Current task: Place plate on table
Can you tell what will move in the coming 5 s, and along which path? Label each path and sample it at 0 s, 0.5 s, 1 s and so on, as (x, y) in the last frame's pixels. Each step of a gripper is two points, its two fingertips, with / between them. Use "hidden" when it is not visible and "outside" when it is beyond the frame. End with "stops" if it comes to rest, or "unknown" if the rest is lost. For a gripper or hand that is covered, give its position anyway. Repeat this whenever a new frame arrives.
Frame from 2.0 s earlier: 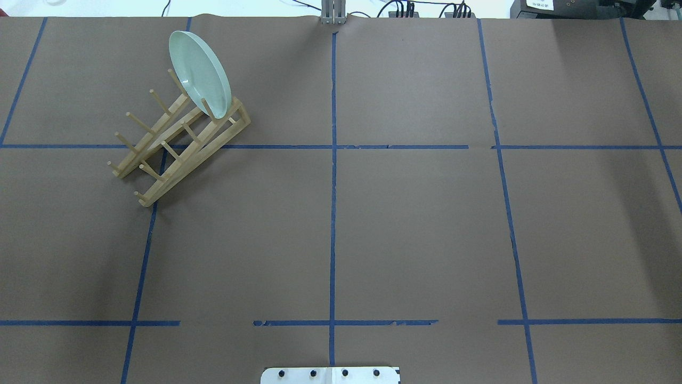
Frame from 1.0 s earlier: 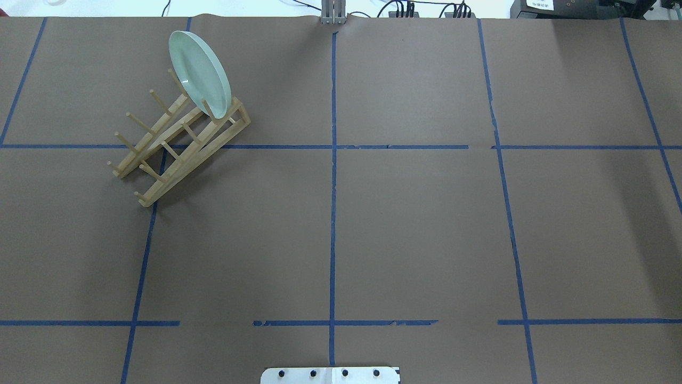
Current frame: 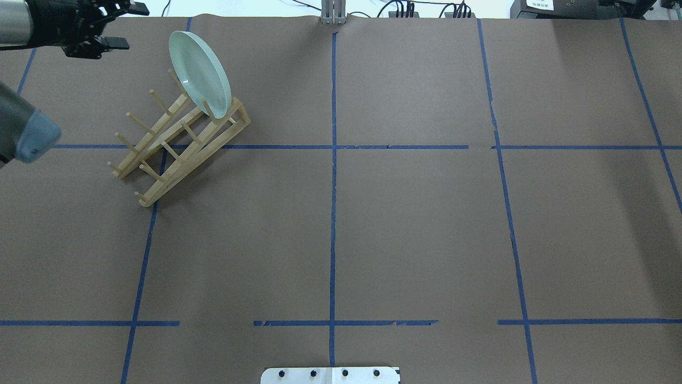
pale green plate: (199, 74) (199, 74) (199, 74) (199, 74) (199, 74) (202, 74) (200, 71) (193, 62) (172, 41) (176, 65) (206, 127)
robot's left gripper: (124, 42)/(144, 12) (172, 59)/(186, 22) (189, 64)/(203, 30) (205, 60)/(214, 40) (208, 57)/(213, 45) (209, 51)/(210, 49) (201, 46)/(201, 45) (181, 24)/(181, 23) outside (175, 3)/(176, 2) (243, 100)/(245, 99)

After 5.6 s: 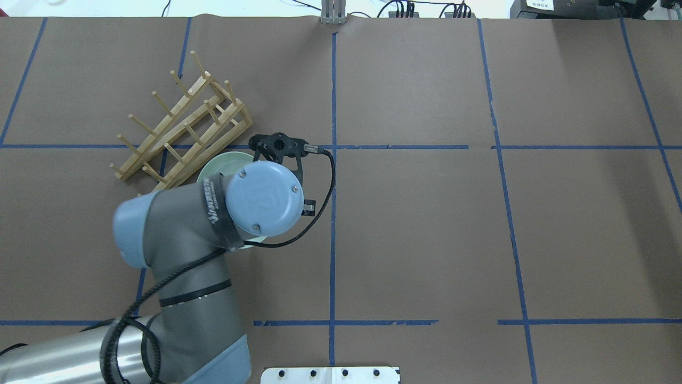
robot's left gripper: (276, 202)/(278, 202) (276, 223)/(277, 223) (271, 218)/(287, 225) (268, 202)/(311, 214) (188, 113)/(239, 116) (13, 85)/(64, 98) outside outside outside stops

